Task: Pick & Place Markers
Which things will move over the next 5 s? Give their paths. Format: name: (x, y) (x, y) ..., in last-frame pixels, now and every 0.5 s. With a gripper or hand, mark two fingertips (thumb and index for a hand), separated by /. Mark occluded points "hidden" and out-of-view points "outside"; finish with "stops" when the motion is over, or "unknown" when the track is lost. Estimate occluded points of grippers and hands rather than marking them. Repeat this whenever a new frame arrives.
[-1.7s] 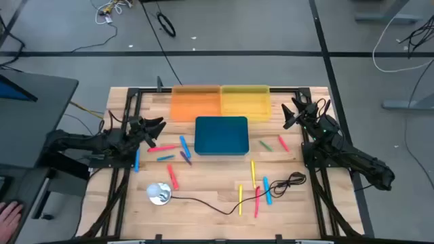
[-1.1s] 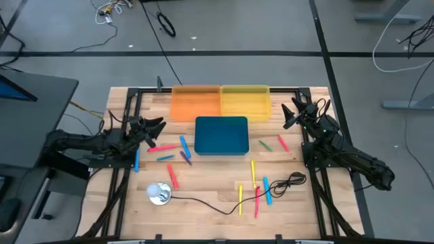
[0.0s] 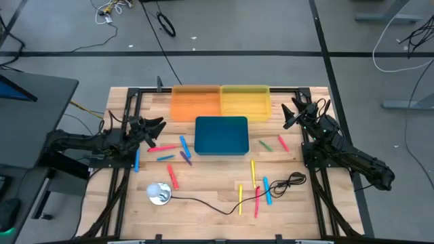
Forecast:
robot's left gripper: (164, 119)/(166, 123) (164, 119)/(166, 123) (164, 119)/(166, 123) (164, 119)/(166, 123) (164, 119)/(166, 123) (165, 120)/(167, 124) (162, 119)/(167, 126) (166, 119)/(172, 129) (162, 118)/(167, 130) (160, 121)/(165, 135) (160, 122)/(164, 136)

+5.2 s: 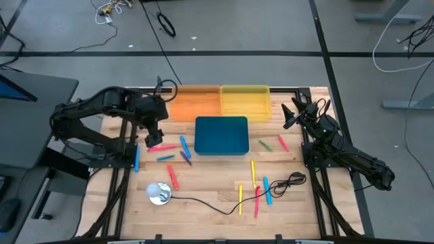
robot's left gripper: (159, 121)/(163, 135) (161, 127)/(165, 140) (157, 132)/(161, 144) (162, 138)/(167, 151) (165, 145)/(168, 157) (168, 146)/(172, 157) (168, 151)/(172, 163) (169, 151)/(172, 162) (170, 158)/(172, 162) (171, 161)/(171, 161) (172, 159)/(172, 159)

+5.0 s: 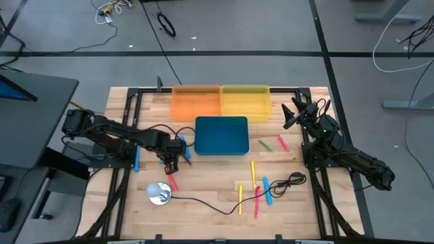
blue crayon: (167, 160) (167, 154) (163, 149) (168, 134) (173, 118) (176, 106) (174, 98) (176, 97) (180, 102) (182, 105) (181, 107)
human hand: outside outside outside outside outside (168, 241)/(156, 236) (172, 235)/(158, 223) (179, 230)/(166, 216) (190, 226)/(179, 212) (194, 224)/(185, 210) (196, 225)/(187, 210)
robot's left gripper: (172, 159)/(172, 159) (173, 152)/(173, 152) (169, 144)/(169, 144) (172, 134)/(173, 134) (178, 117)/(178, 117) (180, 98)/(180, 98) (175, 91)/(176, 91) (176, 95)/(176, 95) (181, 100)/(181, 101) (182, 104)/(183, 104) (180, 103)/(186, 104)

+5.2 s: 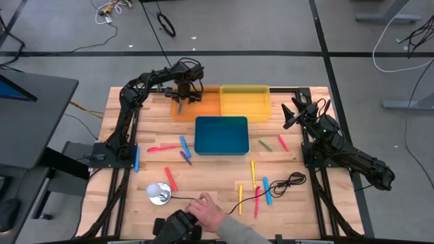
human hand: (196, 225)/(189, 210) (194, 227)/(184, 213) (192, 228)/(180, 216) (187, 239)/(173, 228) (189, 243)/(179, 240) outside outside outside outside outside outside
robot's left gripper: (179, 103)/(188, 104) (180, 104)/(189, 105) (180, 96)/(189, 97) (182, 90)/(191, 94) (184, 94)/(192, 100) (184, 101)/(190, 109) (183, 113)/(187, 122) (175, 125)/(175, 136) (178, 132)/(171, 143) (179, 131)/(170, 141) (179, 140)/(170, 148)

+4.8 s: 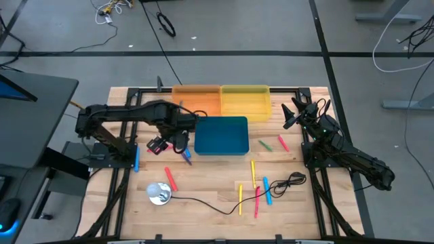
purple crayon: (186, 158) (186, 158) (186, 158) (186, 158) hidden hidden hidden hidden hidden hidden (174, 149)
robot's left gripper: (176, 136)/(167, 145) (182, 145)/(173, 153) (184, 152)/(175, 159) (184, 153)/(175, 160) (183, 157)/(174, 164) (182, 154)/(176, 163) (183, 156)/(179, 165) (184, 154)/(182, 161) (184, 158)/(184, 159) (178, 154)/(178, 155) (171, 154)/(171, 154)

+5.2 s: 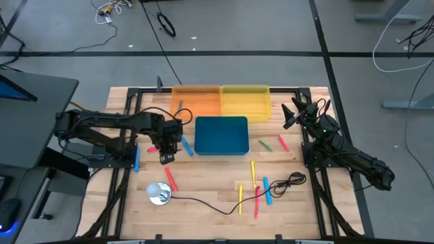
purple crayon: (174, 149) (172, 146) hidden (174, 136) (179, 119) (183, 106) (184, 98) (185, 100) (187, 102) (188, 105) (191, 108)
human hand: outside outside outside outside outside (168, 243)/(159, 239) (167, 243)/(152, 241) (176, 242)/(155, 237) (187, 239)/(165, 229) (191, 236)/(171, 224) (192, 235)/(172, 223)
robot's left gripper: (170, 153)/(170, 154) (170, 149)/(171, 150) (171, 143)/(172, 144) (173, 136)/(174, 136) (179, 121)/(180, 121) (183, 107)/(184, 107) (185, 99)/(186, 99) (185, 104)/(186, 104) (188, 106)/(188, 106) (188, 109)/(189, 109) (186, 109)/(190, 109)

